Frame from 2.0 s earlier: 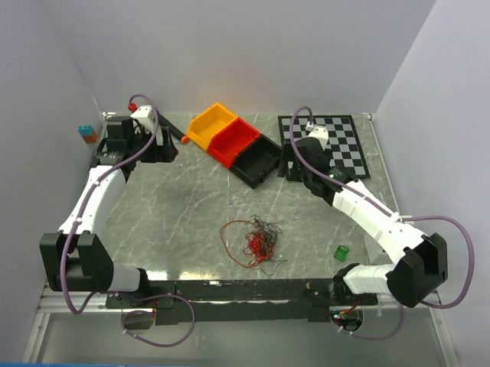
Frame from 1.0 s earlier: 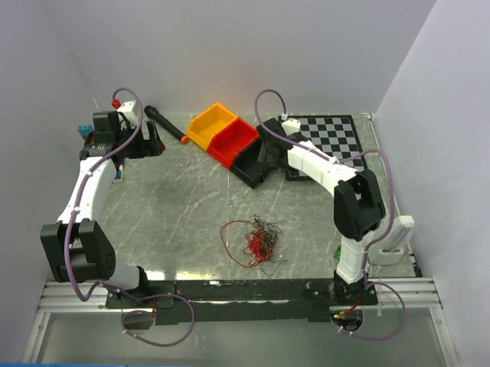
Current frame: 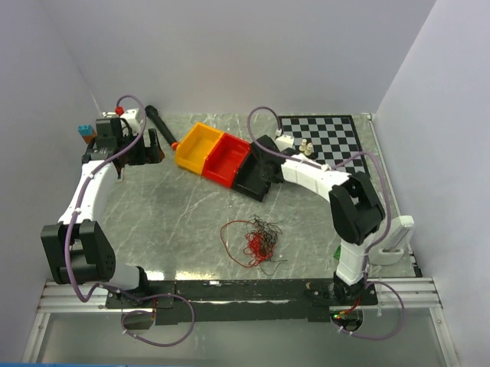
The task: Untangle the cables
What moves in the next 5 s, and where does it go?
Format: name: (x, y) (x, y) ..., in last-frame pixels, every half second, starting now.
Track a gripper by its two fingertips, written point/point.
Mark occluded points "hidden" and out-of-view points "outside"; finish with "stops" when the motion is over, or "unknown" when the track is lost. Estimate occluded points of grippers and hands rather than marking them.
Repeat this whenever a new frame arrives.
joined yellow, red and black bins: (225, 161) (227, 177) (232, 186) (225, 203) (224, 206) (227, 197) stops
thick red cable: (244, 243) (244, 243) (244, 243) (245, 251) (246, 256) (247, 257) (247, 257) (247, 257) (247, 257) (248, 256) (251, 242)
robot's left gripper: (139, 157)/(163, 156) (140, 159)/(164, 158) (147, 164)/(171, 167) (153, 170)/(175, 175) (153, 170)/(175, 176) (152, 180)/(175, 187) (171, 183)/(191, 196) (231, 232)/(230, 259) (233, 248)/(227, 274) (233, 260)/(233, 260) (244, 239)/(244, 239)
robot's right gripper: (270, 178)/(273, 179) (276, 191)/(279, 192) (282, 199)/(286, 199) (278, 203)/(285, 200) (273, 202)/(274, 201) (280, 201)/(282, 201) (280, 194)/(300, 193) (279, 236)/(297, 236) (275, 235)/(292, 236) (276, 233)/(293, 235) (270, 238)/(285, 240)

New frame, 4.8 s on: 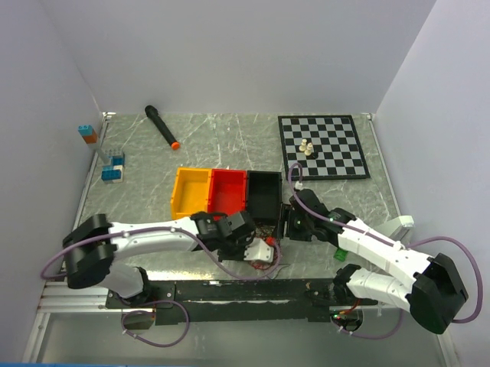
thick red cable: (251, 252) (250, 224) (233, 188) (179, 148) (158, 128) (151, 119) (123, 115) (126, 135) (134, 133) (145, 130) (156, 121)
long thin red cable: (262, 250) (260, 251) (254, 243) (212, 219) (191, 207) (191, 207) (191, 207) (192, 207) (195, 203) (212, 204) (228, 224)
short thin red cable: (263, 251) (262, 250) (255, 241) (214, 217) (194, 205) stops
thin black cable bundle: (268, 245) (271, 246) (276, 246) (281, 246) (272, 247) (257, 247) stops
robot's left gripper: (236, 255)/(236, 255) (237, 226)/(237, 226) (205, 147)/(205, 147) (130, 87)/(130, 87) (144, 78)/(144, 78) (141, 89)/(141, 89) (114, 95)/(114, 95) (107, 103)/(107, 103) (112, 100)/(112, 100) (134, 89)/(135, 89) (147, 77)/(149, 78)
robot's right gripper: (273, 235)/(290, 237) (272, 239)/(276, 240) (286, 240)/(286, 240) (300, 237)/(300, 237) (271, 242)/(271, 242) (238, 221)/(255, 216) (193, 214)/(208, 204) (185, 217)/(198, 208) (195, 210)/(195, 210) (216, 197)/(216, 197) (234, 202)/(234, 202)

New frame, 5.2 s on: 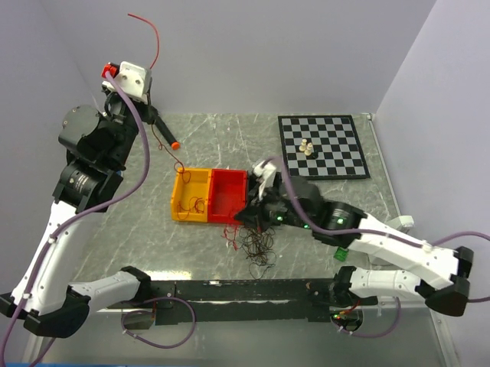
thick red cable: (158, 118) (154, 119) (146, 120) (122, 122) (118, 128) (119, 130) (119, 129) (126, 131) (148, 136) (186, 160) (191, 175)
long thin red cable: (231, 232) (225, 242) (214, 249) stops
short thin red cable: (194, 206) (194, 206) (194, 206) (194, 206) (194, 207) (194, 208) (194, 208) (198, 204) (216, 195) (250, 194) (256, 196)
robot's left gripper: (149, 76)/(150, 76) (141, 78)/(143, 78) (133, 80)/(134, 81) (104, 83)/(105, 83) (100, 87)/(101, 87) (100, 87)/(101, 87) (101, 89)/(102, 89) (107, 88)/(109, 88) (132, 69)/(134, 70) (186, 104)/(187, 105) (194, 125)/(195, 126)
robot's right gripper: (234, 216)/(234, 216) (231, 237)/(232, 237) (201, 226)/(214, 213) (176, 213)/(192, 203) (179, 201)/(194, 194) (185, 205)/(197, 199) (194, 206)/(194, 206) (196, 193)/(196, 193) (217, 182)/(217, 182) (246, 184)/(246, 184) (252, 186)/(252, 186)

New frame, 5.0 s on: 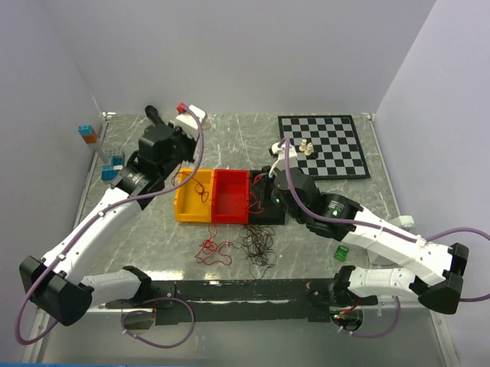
thick red cable: (191, 177) (194, 180) (194, 184) (191, 191) (191, 196) (190, 200) stops
short thin red cable: (256, 196) (257, 198) (258, 202) (258, 202) (257, 202) (247, 198) (211, 198) (198, 198) stops
robot's left gripper: (196, 134)/(196, 135) (206, 152)/(206, 152) (212, 158)/(212, 158) (196, 175)/(196, 175) (204, 181)/(204, 181) (190, 153)/(215, 159) (137, 158)/(162, 159) (128, 150)/(154, 151) (123, 143)/(149, 143) stops
robot's right gripper: (252, 186)/(252, 186) (254, 188)/(254, 188) (256, 192)/(256, 192) (254, 192)/(254, 192) (252, 193)/(252, 193) (246, 194)/(246, 194) (198, 182)/(198, 182) (186, 187)/(201, 181) (185, 235)/(194, 218) (192, 230)/(195, 214) (187, 220)/(187, 219)

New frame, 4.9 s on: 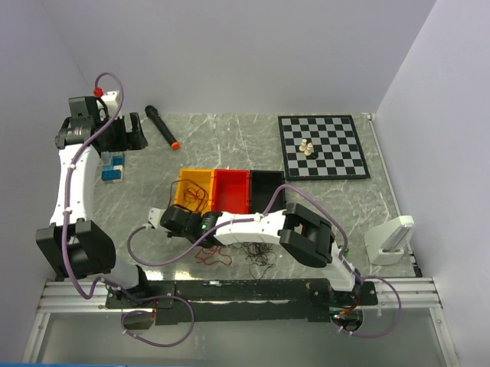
robot's left gripper: (121, 145)/(146, 143) (119, 145)/(145, 143) (119, 146)/(144, 143) (119, 146)/(144, 143) (119, 147)/(144, 145) (118, 148)/(143, 145) (157, 173)/(175, 178) (163, 175)/(169, 179) (164, 183)/(176, 191) (172, 179)/(180, 186) (177, 186)/(177, 186)
robot's right gripper: (187, 221)/(188, 219) (187, 227)/(189, 215) (189, 225)/(190, 219) (191, 218)/(191, 218) (190, 195)/(190, 195) (171, 186)/(183, 174) (210, 195)/(223, 186) (209, 192)/(222, 183) (209, 195)/(221, 186) (209, 195)/(220, 187) (211, 197)/(221, 190)

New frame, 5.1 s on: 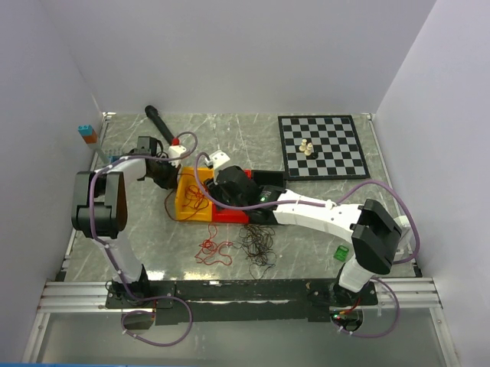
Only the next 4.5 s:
thick red cable: (188, 196) (182, 193) (195, 181) (195, 189) stops
robot's left gripper: (176, 187)/(176, 187) (164, 178)/(164, 178) (187, 158)/(187, 158) (193, 171)/(193, 171) (191, 166)/(191, 166) (194, 169)/(196, 170) (185, 172)/(203, 181) (153, 150)/(172, 152) (148, 161)/(169, 163) (146, 163)/(167, 166)
robot's right gripper: (211, 197)/(220, 190) (211, 197)/(219, 192) (214, 198)/(222, 193) (218, 195)/(226, 190) (220, 177)/(226, 176) (209, 184)/(212, 183) (207, 186)/(210, 185) (211, 208)/(226, 201) (207, 245)/(220, 232) (208, 237)/(208, 237)

